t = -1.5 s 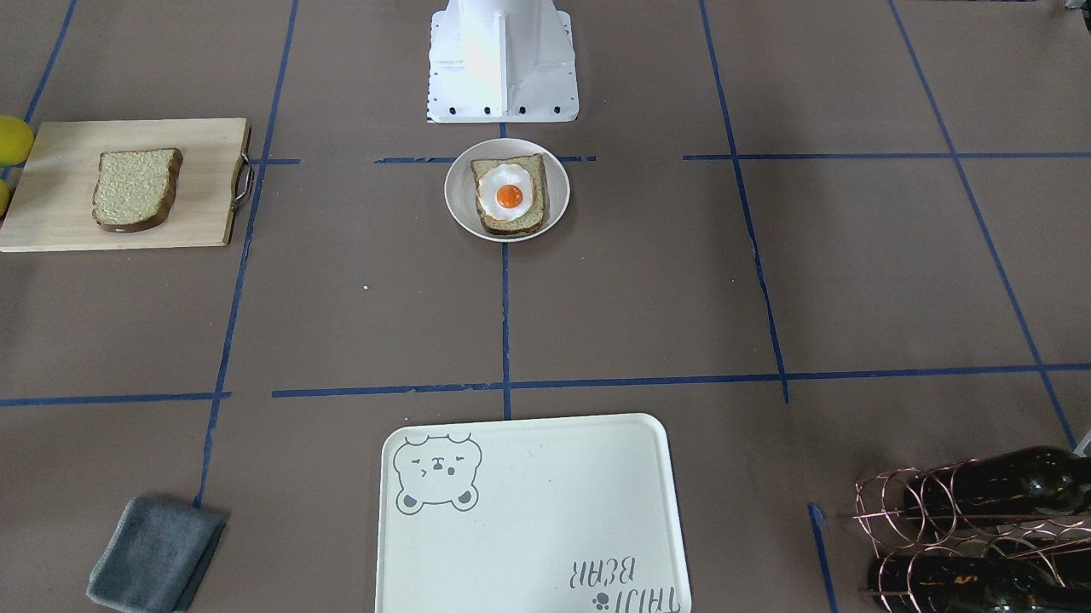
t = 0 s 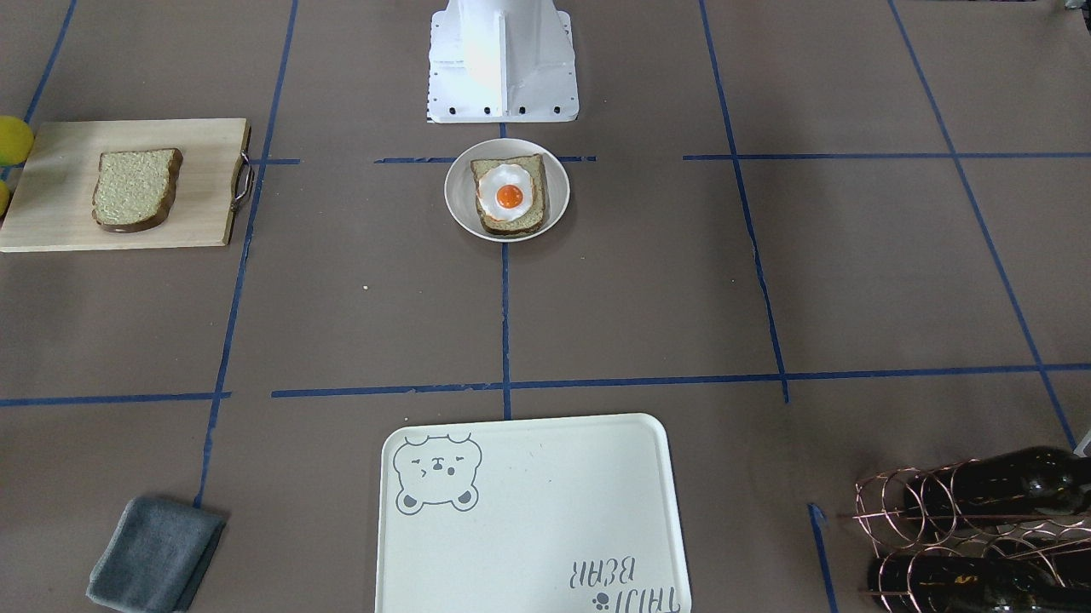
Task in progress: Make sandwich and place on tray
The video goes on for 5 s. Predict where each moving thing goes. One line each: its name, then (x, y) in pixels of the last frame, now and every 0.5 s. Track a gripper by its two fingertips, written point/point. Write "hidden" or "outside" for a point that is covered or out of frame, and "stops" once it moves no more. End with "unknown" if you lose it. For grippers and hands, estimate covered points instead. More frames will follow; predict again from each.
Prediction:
plain bread slice: (136, 189) (136, 189) (136, 189) (136, 189) (137, 189) (141, 188) (146, 186) (168, 189) (221, 197) (275, 205) (356, 197)
robot's right gripper: outside outside (51, 191)/(3, 202) (88, 191)/(50, 202) (112, 193)/(80, 203) (117, 192)/(89, 201) (107, 196)/(106, 196) (115, 183)/(114, 184) (137, 173)/(137, 173) (232, 203)/(231, 204) (392, 202)/(391, 202)

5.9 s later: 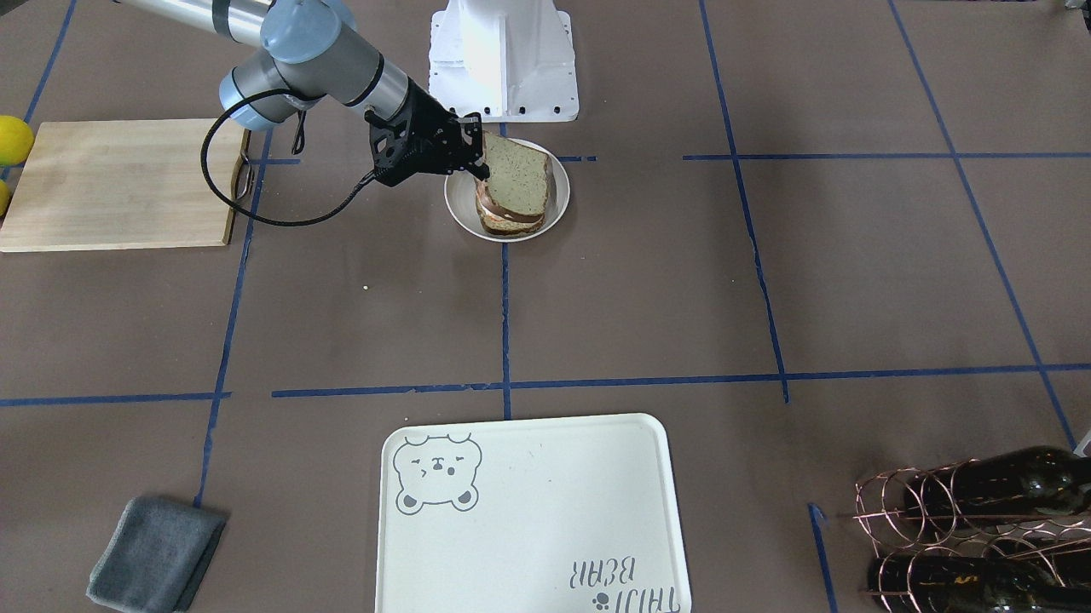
robot's left gripper: outside outside outside outside outside outside/(1082, 212) (967, 246)/(906, 206) (736, 198)/(684, 171) (615, 180)/(570, 165) (578, 193)/(550, 185) (575, 196)/(552, 190)
robot's right gripper: (487, 177)/(486, 178) (481, 183)/(479, 184) (474, 195)/(442, 210) (404, 240)/(348, 253) (227, 264)/(160, 282) outside outside outside stops

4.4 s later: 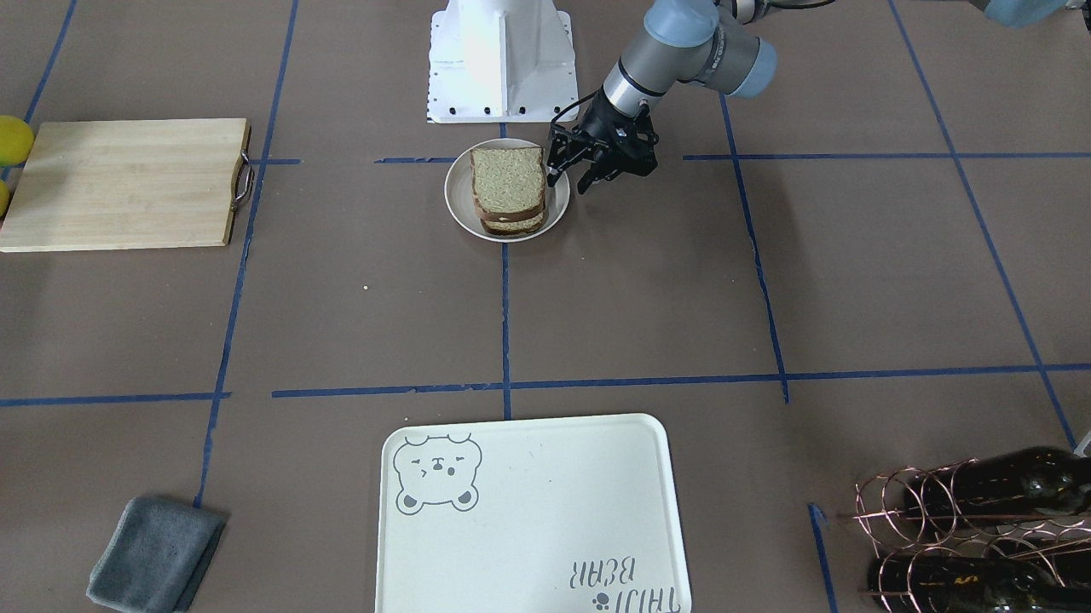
plain bread slice: (508, 182) (508, 182) (510, 189) (515, 209) (520, 229) (525, 275) (529, 375) (526, 461) (530, 501) (534, 516) (534, 513)
white round plate: (506, 189) (506, 189) (508, 196) (514, 218) (519, 239) (527, 286) (535, 387) (531, 473) (536, 509) (541, 523) (542, 523)
bread slice with fried egg: (508, 194) (508, 194) (510, 201) (516, 223) (521, 244) (528, 290) (535, 390) (531, 475) (534, 510) (537, 522) (537, 520)
robot's left gripper: (579, 192)/(551, 184) (576, 196)/(552, 190) (566, 194)/(560, 193) (562, 191)/(560, 190) (566, 208)/(564, 208) (596, 278)/(594, 277) (612, 387)/(609, 387) (612, 471)/(610, 471) (618, 506)/(616, 506) (626, 510)/(608, 509) (659, 507)/(591, 498)

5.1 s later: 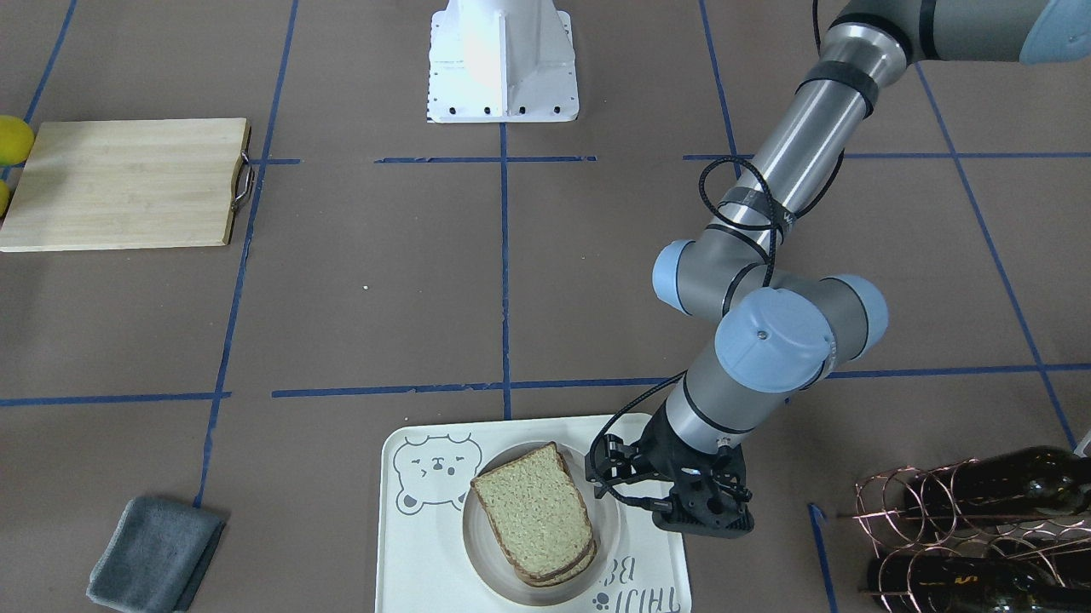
robot's left gripper: (669, 501)/(600, 491) (814, 441)/(740, 419) (961, 332)/(887, 302) outside/(1059, 236) outside outside outside outside outside outside outside

